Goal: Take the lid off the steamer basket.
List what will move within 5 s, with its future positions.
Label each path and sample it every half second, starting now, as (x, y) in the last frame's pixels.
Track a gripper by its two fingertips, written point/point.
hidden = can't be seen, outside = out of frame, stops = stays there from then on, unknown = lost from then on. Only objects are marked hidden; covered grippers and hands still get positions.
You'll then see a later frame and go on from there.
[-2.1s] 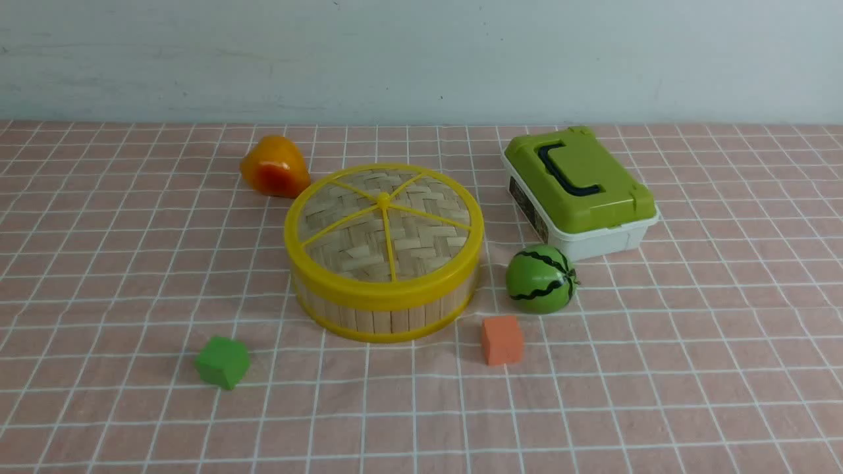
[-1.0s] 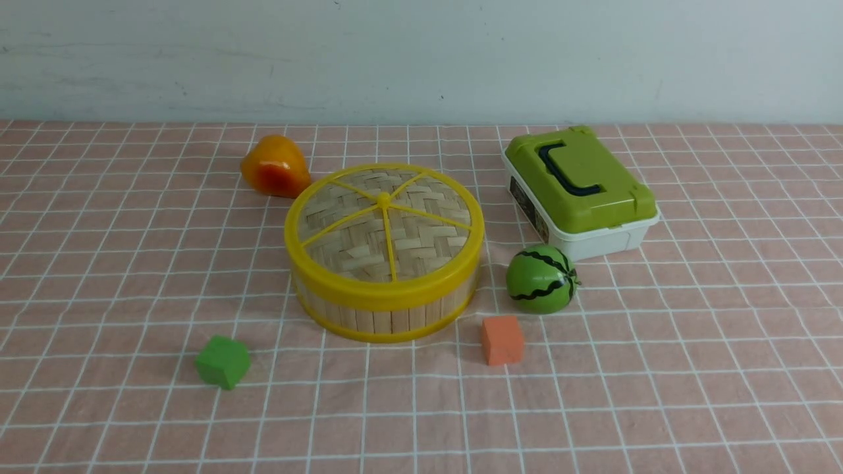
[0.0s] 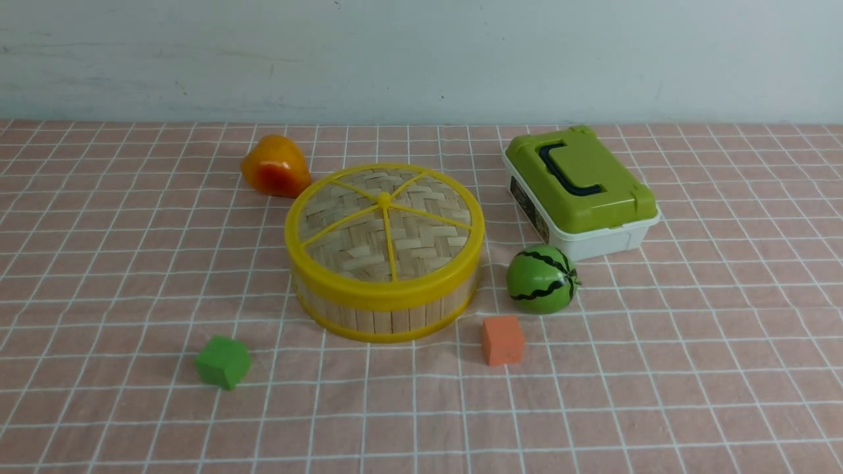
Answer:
yellow-rimmed woven steamer lid: (383, 232) (383, 232) (383, 232) (383, 232) (383, 232) (383, 230) (367, 231) (286, 244) (205, 258) (188, 262) (188, 264)
robot's left gripper: outside (34, 136)/(34, 136) (310, 187)/(310, 187) (368, 162)/(383, 163) (367, 189)/(402, 196) (379, 197)/(404, 201) (366, 154)/(377, 156) (166, 122)/(180, 123) (179, 224)/(191, 223) (153, 160)/(181, 158) outside

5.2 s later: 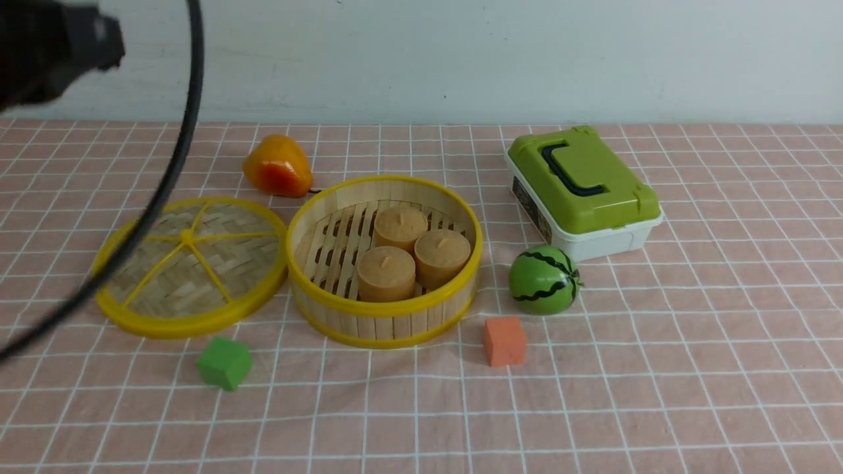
robot's left gripper: (116, 45)/(116, 45) (125, 328)/(125, 328) (32, 409)/(32, 409) outside outside stops

